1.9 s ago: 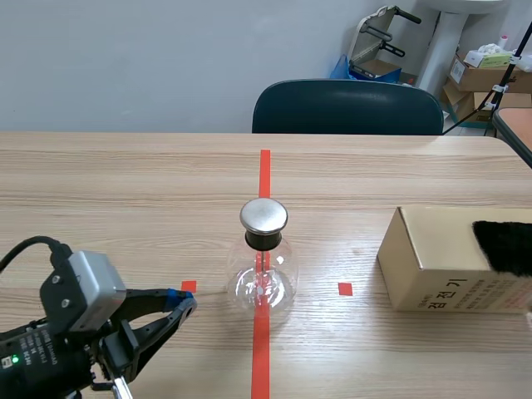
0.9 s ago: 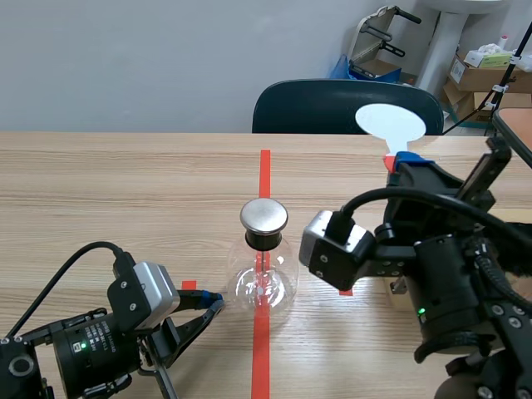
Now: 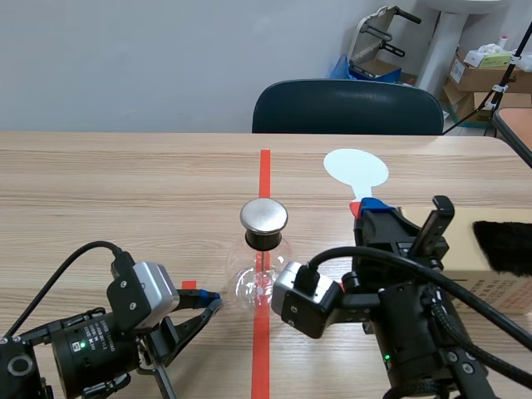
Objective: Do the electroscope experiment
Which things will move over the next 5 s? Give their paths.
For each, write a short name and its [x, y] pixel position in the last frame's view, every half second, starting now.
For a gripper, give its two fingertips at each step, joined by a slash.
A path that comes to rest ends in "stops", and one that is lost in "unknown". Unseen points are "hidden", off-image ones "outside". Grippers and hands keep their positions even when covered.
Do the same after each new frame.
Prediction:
white round paddle with red-taped handle: [358, 178] [356, 181] [356, 183] [355, 185] [354, 189] [354, 190] [354, 190] [354, 190] [354, 190] [344, 190] [293, 195]
robot's right gripper: [362, 215]/[362, 214] [360, 221]/[361, 219] [359, 220]/[360, 219] [359, 221]/[360, 220] [357, 227]/[358, 226] [357, 227]/[358, 226] [357, 227]/[358, 226] [357, 227]/[358, 226] [357, 227]/[358, 226] [352, 227]/[353, 226] [301, 235]/[301, 233]

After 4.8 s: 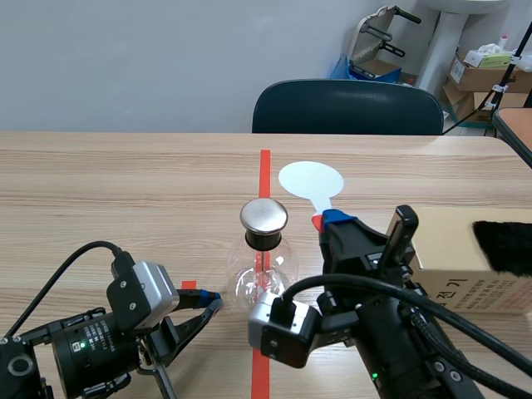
white round paddle with red-taped handle: [314, 190] [262, 202] [274, 200] [299, 196] [312, 195] [301, 200] [254, 214] [260, 211] [336, 194] [397, 181] [397, 181]
robot's right gripper: [325, 228]/[325, 227] [273, 246]/[273, 245] [273, 246]/[273, 245] [324, 232]/[325, 231] [359, 227]/[360, 226] [316, 237]/[316, 236] [285, 255]/[285, 253] [290, 251]/[290, 250] [356, 224]/[356, 223] [404, 218]/[405, 216] [404, 218]/[404, 216]

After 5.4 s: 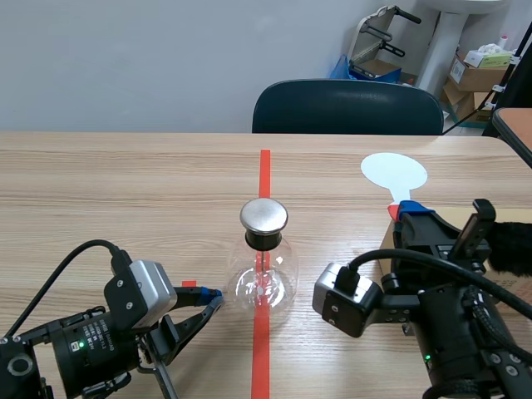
white round paddle with red-taped handle: [396, 181] [396, 181] [395, 181] [367, 187] [321, 197] [275, 207] [266, 209] stops
robot's right gripper: [403, 218]/[404, 217] [403, 218]/[404, 217] [403, 218]/[404, 217] [379, 220]/[380, 219] [302, 246]/[302, 244] [295, 250]/[295, 248] stops

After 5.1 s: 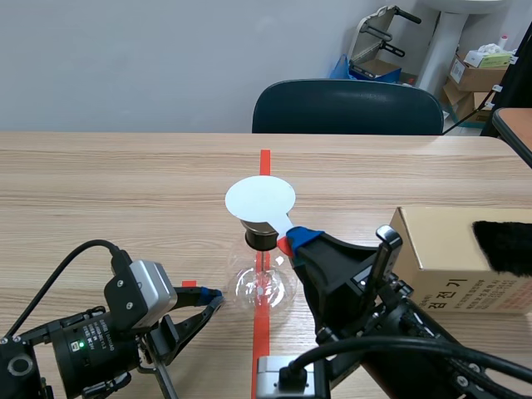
white round paddle with red-taped handle: [265, 207] [265, 207] [282, 201] [320, 192] [364, 186] [362, 189] [289, 207] [259, 214] [298, 206] [363, 191] [365, 186]
robot's right gripper: [295, 247]/[295, 246] [295, 247]/[295, 246] [295, 247]/[295, 246] [374, 222]/[375, 220] [411, 218]/[412, 217] [370, 222]/[370, 221] [295, 250]/[296, 249] [289, 254]/[289, 253] [330, 233]/[330, 232] [407, 218]/[407, 217] [375, 221]/[375, 220]

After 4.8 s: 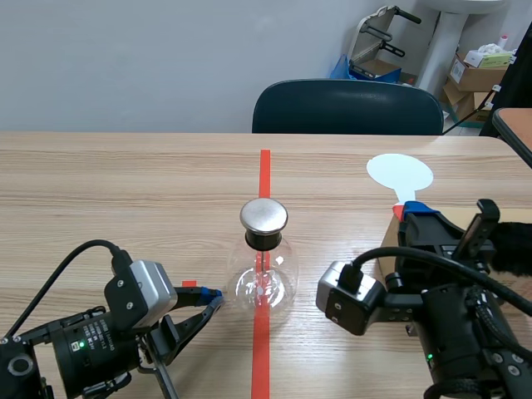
white round paddle with red-taped handle: [402, 182] [303, 196] [259, 214] [300, 200] [351, 185] [390, 183] [391, 183] [391, 183] [391, 183] [391, 183] [388, 168]
robot's left gripper: [223, 301]/[223, 301] [223, 301]/[223, 301] [223, 301]/[223, 301] [223, 301]/[223, 301] [223, 301]/[223, 301] [223, 301]/[223, 301] [223, 301]/[223, 301] [223, 301]/[223, 301] [223, 301]/[223, 301] [223, 301]/[223, 301] [204, 290]/[220, 324]
robot's right gripper: [406, 218]/[407, 217] [323, 236]/[324, 235] [289, 254]/[289, 253] [296, 250]/[296, 249] [366, 223]/[367, 222] [399, 219]/[399, 218] [399, 219]/[399, 218] [399, 219]/[399, 218] [399, 219]/[399, 218] [399, 219]/[399, 218] [402, 213]/[403, 212]

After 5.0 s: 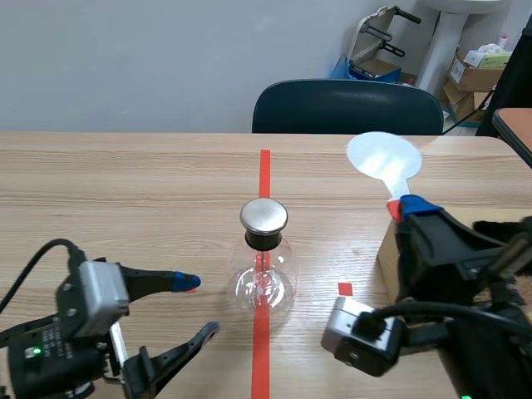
white round paddle with red-taped handle: [388, 168] [443, 199] [444, 235] [445, 258] stops
robot's left gripper: [204, 290]/[220, 324] [149, 361]/outside outside [133, 357]/outside [136, 341]/outside stops
robot's right gripper: [402, 213]/[403, 212] [466, 246]/[467, 245] [465, 285]/[466, 283] [459, 303]/[460, 302] [446, 327]/[472, 274] stops

